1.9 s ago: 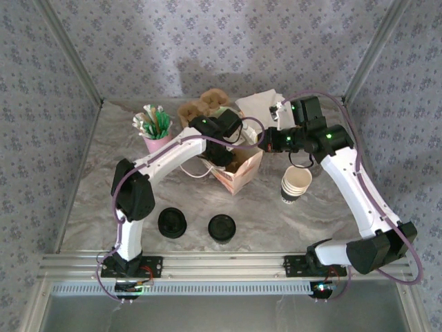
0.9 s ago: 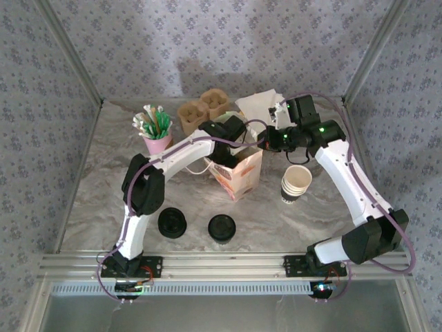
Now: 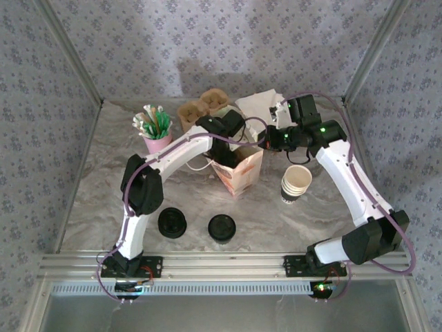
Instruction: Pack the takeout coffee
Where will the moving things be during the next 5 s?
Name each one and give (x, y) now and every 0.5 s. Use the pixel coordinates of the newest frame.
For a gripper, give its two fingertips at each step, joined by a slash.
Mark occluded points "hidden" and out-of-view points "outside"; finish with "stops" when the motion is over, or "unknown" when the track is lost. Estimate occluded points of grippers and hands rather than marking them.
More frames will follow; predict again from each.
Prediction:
printed paper bag: (234, 152) (235, 151) (235, 149) (237, 150) (240, 154) (244, 158) (243, 158) (245, 155) stops
robot's left gripper: (217, 153)/(233, 170) (216, 149)/(234, 165) (216, 148)/(234, 164) (218, 145)/(237, 160) (219, 139)/(239, 154) (221, 144)/(240, 161) (223, 142)/(242, 159) (226, 128)/(249, 141) (196, 100)/(223, 114) (185, 118)/(211, 133) (173, 117)/(202, 131)
robot's right gripper: (258, 143)/(258, 143) (260, 141)/(261, 141) (264, 140)/(264, 140) (266, 138)/(266, 138) (267, 137)/(267, 137) (273, 139)/(273, 139) (273, 142)/(273, 142) (271, 141)/(271, 142) (267, 140)/(275, 141) (276, 126)/(292, 128) (286, 155)/(301, 165)

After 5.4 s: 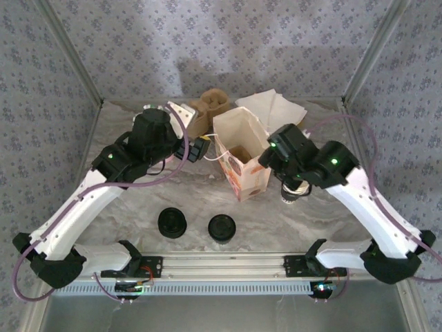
printed paper bag: (244, 154) (244, 154) (242, 153) (237, 160) (229, 172) (233, 172) (234, 172) (234, 171) (230, 168) (202, 156) (199, 156)
brown pulp cup carrier: (242, 165) (242, 165) (241, 164) (237, 171) (231, 183) (233, 185) (234, 186) (234, 186) (229, 178) hidden hidden
robot's left gripper: (177, 122)/(204, 138) (182, 124)/(208, 140) (171, 119)/(200, 134) (164, 121)/(194, 133) (181, 102)/(211, 113) (166, 113)/(197, 123) (179, 156)/(204, 161) (196, 157)/(207, 159) (199, 149)/(199, 149) (168, 151)/(168, 151) (152, 154)/(170, 149)
robot's right gripper: (266, 161)/(283, 175) (257, 152)/(268, 164) (252, 150)/(264, 164) (257, 162)/(261, 166) (262, 164)/(266, 165) (263, 152)/(277, 154) (256, 148)/(272, 147) (261, 160)/(275, 159) (264, 138)/(278, 138) (262, 137)/(276, 137) (253, 151)/(267, 147)

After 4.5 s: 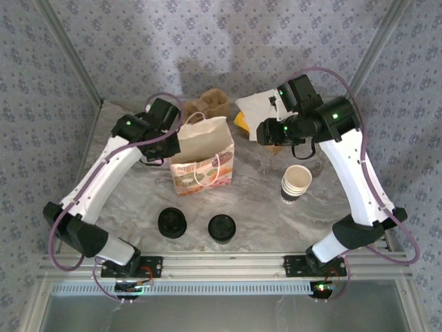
robot's left gripper: (168, 151)/(168, 151) (151, 153)/(170, 148) (122, 153)/(149, 146) (125, 163)/(152, 157) (127, 168)/(154, 161) stops
robot's right gripper: (262, 137)/(276, 137) (252, 152)/(267, 148) (231, 213)/(246, 194) (217, 229)/(231, 207) (220, 236)/(232, 214) (219, 238)/(231, 216) (218, 236)/(233, 212) (218, 235)/(231, 214) stops

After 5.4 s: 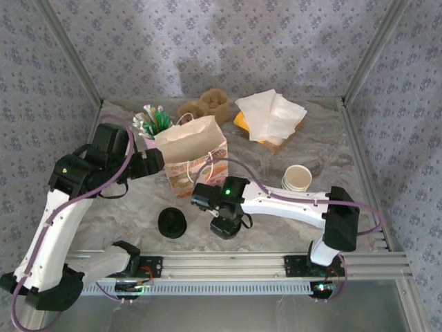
printed paper bag: (194, 156) (194, 156) (194, 156) (194, 156) (194, 156) (196, 159) (216, 160) (227, 160) (233, 162) (230, 165) (230, 165)
brown pulp cup carrier: hidden hidden hidden hidden hidden hidden (221, 167) (227, 169) (233, 173) (229, 176) (229, 176)
coffee cup with black lid: (226, 226) (238, 209) (251, 191) (261, 176) (258, 172) (260, 171) (265, 161) (272, 159) (279, 160) (284, 159) (289, 160)
robot's left gripper: (130, 168)/(157, 160) (138, 162)/(165, 155) (160, 156)/(187, 144) (190, 166)/(203, 146) (189, 168)/(196, 150) (197, 163)/(200, 157) (205, 165)/(205, 165) (200, 166)/(201, 165) (208, 160)/(209, 159) (209, 166)/(212, 165) (201, 158)/(213, 153)
robot's right gripper: (224, 230)/(234, 215) (242, 215)/(254, 201) (261, 191)/(277, 180) (260, 180)/(275, 170) (257, 176)/(272, 166) (260, 177)/(275, 167) (264, 166)/(280, 156) (271, 164)/(288, 154) (277, 164)/(295, 155) (281, 164)/(298, 155) (285, 166)/(304, 158)

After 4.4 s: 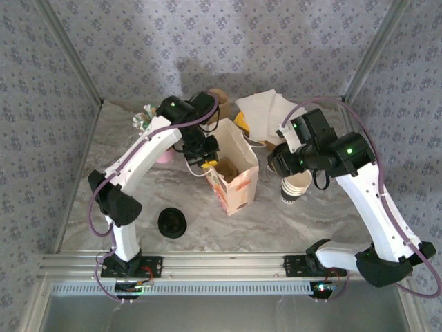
coffee cup with black lid: (282, 158) (288, 160) (293, 158) (277, 137) (250, 134) (229, 146) (227, 158) (228, 164) (227, 168) hidden hidden
robot's left gripper: (210, 166)/(212, 165) (203, 161)/(213, 157) (188, 132)/(204, 124) (173, 130)/(190, 122) (148, 140)/(167, 133) (139, 152)/(158, 144) (138, 159)/(157, 152) stops
robot's right gripper: (280, 164)/(298, 155) (284, 165)/(302, 157) (292, 164)/(311, 156) (288, 141)/(307, 134) (239, 142)/(256, 131) (227, 149)/(244, 138) (225, 158)/(242, 151) (227, 166)/(244, 158) (226, 170)/(243, 162) (230, 176)/(247, 168) (232, 179)/(248, 171)

